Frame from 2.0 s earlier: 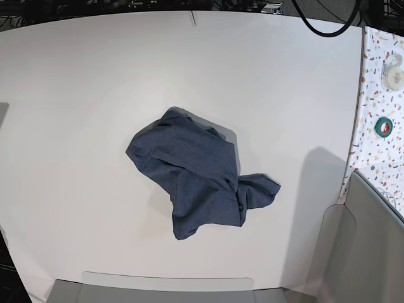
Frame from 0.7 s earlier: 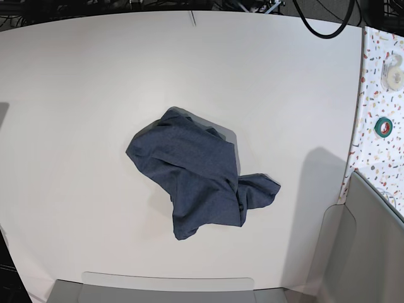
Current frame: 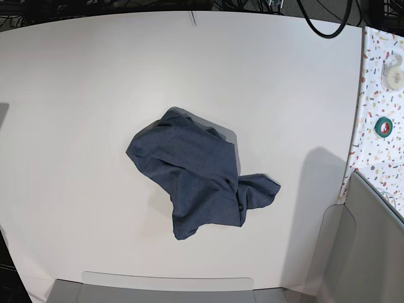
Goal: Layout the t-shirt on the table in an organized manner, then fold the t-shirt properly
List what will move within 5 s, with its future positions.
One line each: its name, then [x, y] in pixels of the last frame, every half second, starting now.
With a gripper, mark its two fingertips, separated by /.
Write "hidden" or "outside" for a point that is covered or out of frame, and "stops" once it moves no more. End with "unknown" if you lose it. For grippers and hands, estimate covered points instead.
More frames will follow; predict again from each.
dark blue t-shirt: [198, 175] [198, 175] [198, 175] [198, 175] [198, 175] [198, 175] [198, 175] [205, 176] [225, 175] [244, 166] [245, 168]
robot's left gripper: outside [278, 3]/[277, 3] [277, 22]/[276, 22] [280, 93]/[280, 92] [261, 133]/[253, 130] [256, 126]/[242, 122] [257, 125]/[243, 120] [257, 121]/[243, 117] [257, 117]/[243, 112] [315, 123]/[302, 123] [322, 118]/[309, 119]
robot's right gripper: outside outside [98, 42]/[98, 42] [96, 106]/[96, 106] [98, 181]/[83, 177] [136, 180]/[123, 176] [147, 157]/[135, 153] [143, 155]/[140, 154] [215, 174]/[213, 174] [288, 134]/[286, 137] [279, 150]/[276, 153]

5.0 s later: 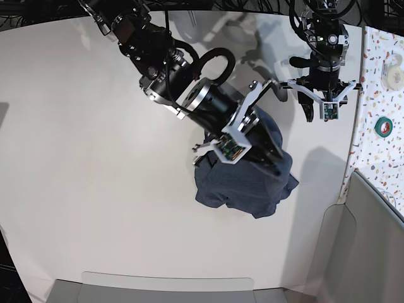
dark blue t-shirt: [245, 168] [193, 186] [182, 178] [171, 171] [167, 169] [168, 169] [169, 169] [171, 168] [191, 165] [231, 152] [239, 148]
robot's left gripper: [322, 118]/[309, 119] [321, 111]/[307, 111] [319, 110]/[306, 110] [312, 110]/[299, 110] [290, 117]/[276, 115] [269, 122]/[269, 122] [203, 137]/[203, 137] [173, 111]/[173, 111] [257, 127]/[257, 127] [297, 154]/[297, 154] [298, 172]/[287, 175]
robot's right gripper: [279, 150]/[276, 153] [128, 216]/[125, 215] [76, 204]/[63, 195] [98, 194]/[71, 178] [136, 163]/[126, 160] [90, 191]/[89, 190] [68, 171]/[68, 171] [68, 162]/[68, 162] [111, 138]/[111, 138] [207, 86]/[207, 86] [214, 110]/[214, 110]

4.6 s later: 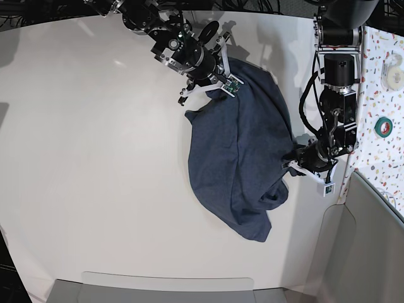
dark blue t-shirt: [239, 150] [239, 148] [238, 147] [238, 147] [238, 147] [239, 146] [239, 146] [239, 146] [237, 144] [236, 139] [240, 138]
robot's left gripper: [295, 162]/[295, 162] [303, 172]/[292, 175] [303, 151]/[292, 153] [299, 152]/[287, 153] [299, 152]/[286, 153] [299, 152]/[287, 153] [274, 165]/[274, 165] [229, 124]/[229, 124] [256, 121]/[256, 121] [260, 119]/[260, 119] [270, 117]/[270, 117]
robot's right gripper: [217, 79]/[216, 80] [212, 112]/[212, 113] [166, 125]/[146, 132] [174, 115]/[156, 120] [196, 115]/[179, 123] [194, 118]/[189, 121] [194, 120]/[193, 121] [190, 120]/[189, 120] [138, 135]/[137, 135] [124, 102]/[122, 102] [161, 112]/[160, 113]

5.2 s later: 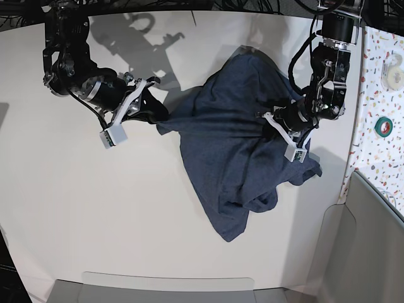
dark blue t-shirt: [241, 138] [246, 139] [245, 135] [244, 132] [233, 130] [204, 132] [178, 133] [161, 135] [159, 136] [166, 138] [170, 140]
robot's left gripper: [271, 117]/[271, 117] [277, 115]/[277, 115] [275, 113]/[275, 113] [275, 110]/[275, 110] [256, 83]/[256, 82] [226, 51]/[226, 51] [252, 78]/[251, 78] [268, 98]/[268, 98] [269, 98]/[268, 98] [268, 94]/[268, 94] [268, 87]/[268, 87]
robot's right gripper: [165, 111]/[164, 112] [182, 116]/[161, 129] [200, 140]/[178, 139] [211, 154]/[201, 151] [192, 188]/[191, 188] [148, 198]/[147, 198] [109, 185]/[108, 184] [84, 196]/[83, 196] [84, 198]/[84, 197] [112, 221]/[111, 221] [157, 215]/[157, 215]

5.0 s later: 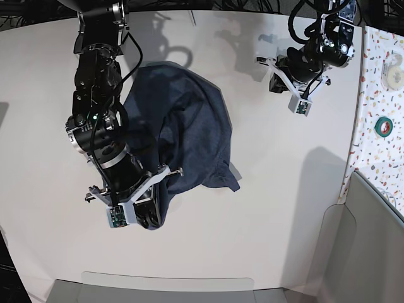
dark blue t-shirt: [170, 140] [165, 142] [164, 143] [164, 143] [164, 144] [167, 149] [169, 155] [172, 160] [174, 161] [177, 164] [180, 166]
robot's left gripper: [268, 87]/[268, 87] [268, 87]/[268, 87] [270, 82]/[265, 81] [257, 76]/[252, 74] [257, 76]/[252, 74] [259, 77]/[254, 75] [259, 78]/[254, 76] [260, 77]/[255, 76] [260, 77]/[255, 76] [260, 76]/[255, 74] [259, 72]/[254, 70]
robot's right gripper: [157, 215]/[157, 215] [155, 214]/[132, 218] [116, 165]/[90, 164] [114, 131]/[94, 127] [114, 143]/[113, 143] [113, 191]/[113, 191] [122, 218]/[121, 218] [199, 217]/[199, 217] [204, 207]/[203, 208] [222, 236]/[221, 237] [228, 202]/[227, 203]

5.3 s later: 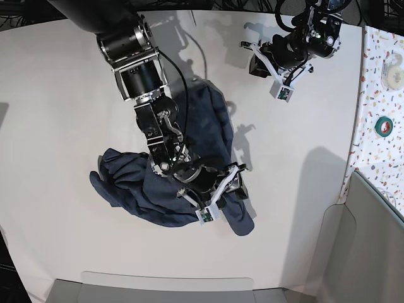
dark blue t-shirt: [181, 167] [181, 167] [181, 167] [181, 167] [181, 167] [181, 167] [183, 166] [188, 171] [192, 177] [193, 174] [194, 168]
robot's right gripper: [240, 192]/[223, 198] [198, 167]/[178, 167] [176, 171]/[160, 167] [168, 165]/[153, 160] [173, 167]/[157, 162] [182, 165]/[167, 161] [185, 157]/[171, 151] [203, 176]/[202, 176] [222, 195]/[221, 195] [213, 188]/[211, 188] [216, 165]/[210, 164]

